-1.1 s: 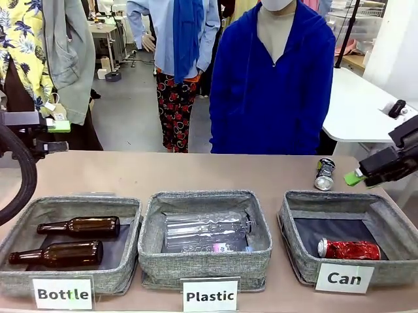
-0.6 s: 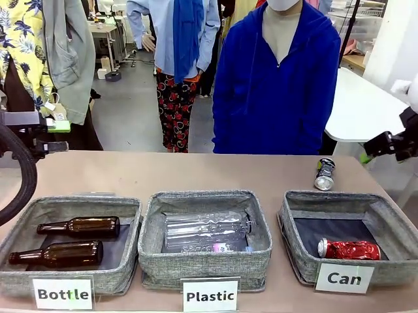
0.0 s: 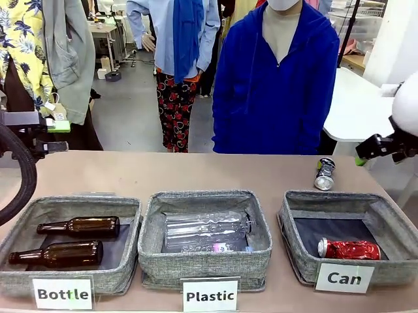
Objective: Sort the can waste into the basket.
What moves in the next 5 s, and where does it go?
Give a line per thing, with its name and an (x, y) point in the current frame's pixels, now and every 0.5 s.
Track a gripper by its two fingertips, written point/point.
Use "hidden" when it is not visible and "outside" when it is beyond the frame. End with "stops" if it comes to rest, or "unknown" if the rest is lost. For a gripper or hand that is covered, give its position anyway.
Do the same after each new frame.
black Pepsi can: (325, 174) (325, 174) (325, 174) (325, 174) (325, 174) (329, 175) (331, 174) (342, 165) (356, 178) (356, 198) (347, 210)
robot's right gripper: (391, 161)/(357, 162) (362, 159)/(332, 156) (341, 169)/(314, 164) (344, 181)/(317, 174) (336, 180)/(317, 174) (329, 179)/(322, 177) (331, 180)/(320, 177) (339, 164)/(330, 163) (361, 178)/(354, 184) (363, 201)/(369, 211) (361, 194)/(376, 214)

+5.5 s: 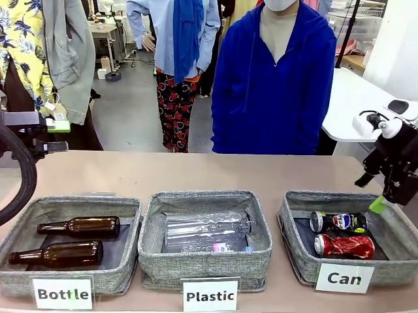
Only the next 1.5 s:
robot's right gripper: (359, 187)/(372, 209) (335, 170)/(335, 163) (312, 154)/(312, 121) (314, 157)/(313, 127)

